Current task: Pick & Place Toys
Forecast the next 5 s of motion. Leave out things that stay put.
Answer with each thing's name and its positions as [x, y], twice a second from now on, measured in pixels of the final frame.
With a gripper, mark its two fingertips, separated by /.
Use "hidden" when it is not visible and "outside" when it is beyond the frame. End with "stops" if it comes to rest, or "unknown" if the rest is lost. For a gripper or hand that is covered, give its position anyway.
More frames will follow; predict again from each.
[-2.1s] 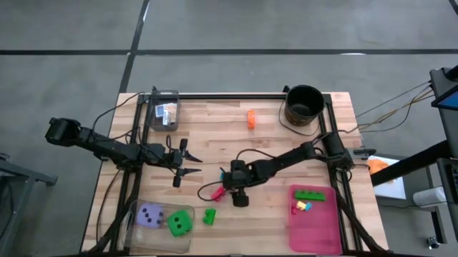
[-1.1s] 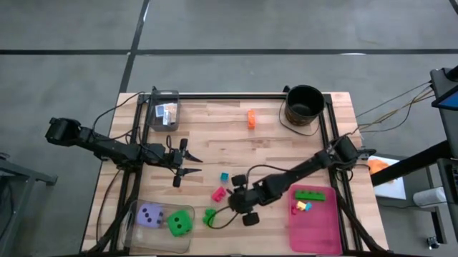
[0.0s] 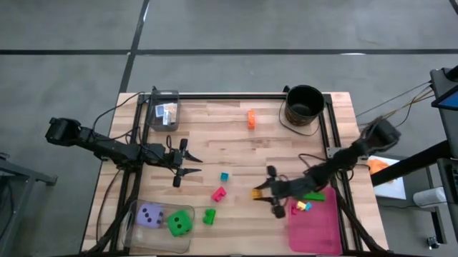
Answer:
yellow-orange building brick: [257, 193] [281, 193] [297, 198] [301, 202] [300, 197] [299, 191] stops
robot's left gripper: [203, 163]/[202, 170] [203, 163]/[202, 170] [203, 163]/[202, 170] [203, 163]/[202, 170] [203, 162]/[202, 170] [203, 162]/[202, 170] [203, 162]/[202, 170] [203, 162]/[202, 169] [222, 152]/[223, 160] [240, 128]/[241, 144] [247, 115]/[247, 131]
robot's right gripper: [253, 198]/[253, 192] [279, 199]/[278, 194] [299, 205]/[300, 199] [310, 205]/[313, 199] [307, 204]/[315, 191] [293, 201]/[300, 187] [264, 206]/[269, 188] [249, 205]/[247, 187] [266, 181]/[265, 164] stops

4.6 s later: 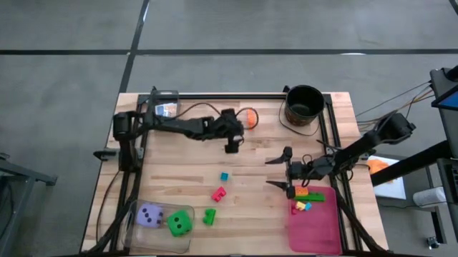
robot's left gripper: [241, 122]/[243, 138] [248, 115]/[248, 131] [252, 115]/[252, 130] [248, 115]/[247, 127] [249, 116]/[247, 125] [251, 116]/[249, 125] [252, 115]/[251, 124] [251, 114]/[250, 123] [248, 117]/[248, 117] [246, 128]/[246, 128] [233, 139]/[233, 139]

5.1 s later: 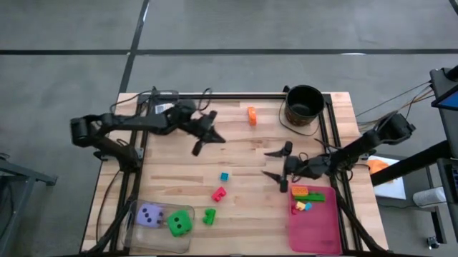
long orange toy block: [252, 116] [252, 116] [252, 116] [252, 116] [253, 116] [252, 117] [250, 126] [247, 147] [244, 168] [252, 185] [274, 197]
robot's left gripper: [226, 142]/[226, 142] [207, 149]/[205, 152] [204, 146]/[200, 158] stops
robot's right gripper: [262, 171]/[264, 155] [244, 138]/[253, 124] [238, 125]/[247, 113] [244, 124]/[254, 114] [245, 125]/[255, 115] [248, 125]/[253, 120] [248, 127]/[251, 123] [230, 142]/[230, 137] [226, 173]/[226, 167] [258, 196]/[257, 190] [294, 215]/[294, 210]

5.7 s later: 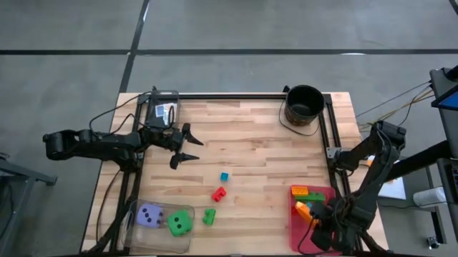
long orange toy block: [306, 214] [312, 216] [313, 220] hidden [313, 221] stops
pink toy block: [218, 194] [218, 194] [218, 194] [218, 194] [218, 194] [219, 193] [220, 192] hidden hidden hidden [227, 181]
robot's left gripper: [204, 145]/[200, 159] [204, 145]/[200, 158] [204, 145]/[200, 158] [206, 159]/[201, 173] [209, 161]/[209, 178] [218, 180]/[219, 198] [218, 180]/[220, 197] [215, 174]/[218, 188] [216, 179]/[216, 182] [214, 178]/[215, 181] [225, 177]/[225, 180]
robot's right gripper: [316, 230]/[318, 225] [314, 228]/[323, 216] [288, 202]/[293, 191] [273, 186]/[279, 176] [269, 186]/[276, 177] stops

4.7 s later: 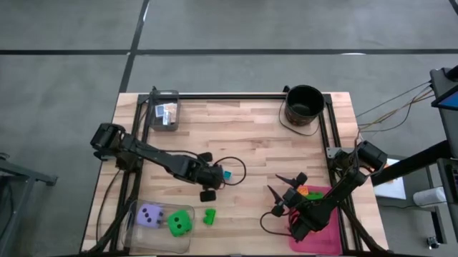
robot's left gripper: [216, 176]/[216, 179] [229, 178]/[228, 181] [231, 176]/[230, 179] [231, 179]/[230, 182] [231, 180]/[230, 183] [231, 181]/[230, 184] [231, 182]/[230, 185] [231, 182]/[230, 185] [231, 182]/[230, 185] [231, 182]/[230, 186] [231, 179]/[227, 193]
robot's right gripper: [268, 185]/[275, 176] [268, 185]/[275, 176] [261, 179]/[273, 165] [244, 191]/[253, 173] [228, 229]/[226, 205] [241, 209]/[243, 187] [234, 195]/[236, 175] [232, 194]/[235, 174] [232, 190]/[234, 175] [232, 191]/[232, 182] [232, 191]/[233, 183]

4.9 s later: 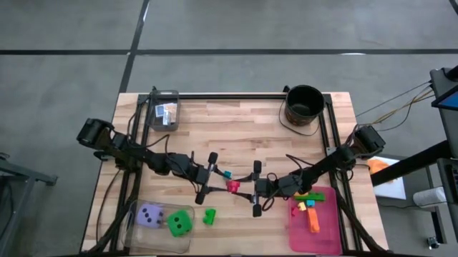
long orange toy block: [313, 221] [313, 221] [313, 221] [313, 221] [315, 224] [320, 238] stops
pink toy block: [233, 186] [234, 190] [253, 194] [282, 198] [299, 206] [302, 213] hidden [303, 221] stops
robot's left gripper: [232, 180]/[228, 190] [224, 173]/[218, 190] [218, 169]/[214, 185] [218, 167]/[214, 184] [218, 167]/[214, 184] [218, 167]/[214, 183] [218, 167]/[214, 183] [218, 166]/[214, 183] [221, 167]/[218, 184] [231, 173]/[227, 188] [229, 164]/[227, 178]
robot's right gripper: [232, 191]/[233, 183] [233, 195]/[233, 187] [247, 201]/[247, 193] [282, 204]/[282, 197] [302, 212]/[304, 206] [307, 219]/[314, 206] [273, 206]/[277, 188] [248, 234]/[243, 211] [246, 200]/[245, 180] [252, 192]/[252, 173] [252, 193]/[252, 174]

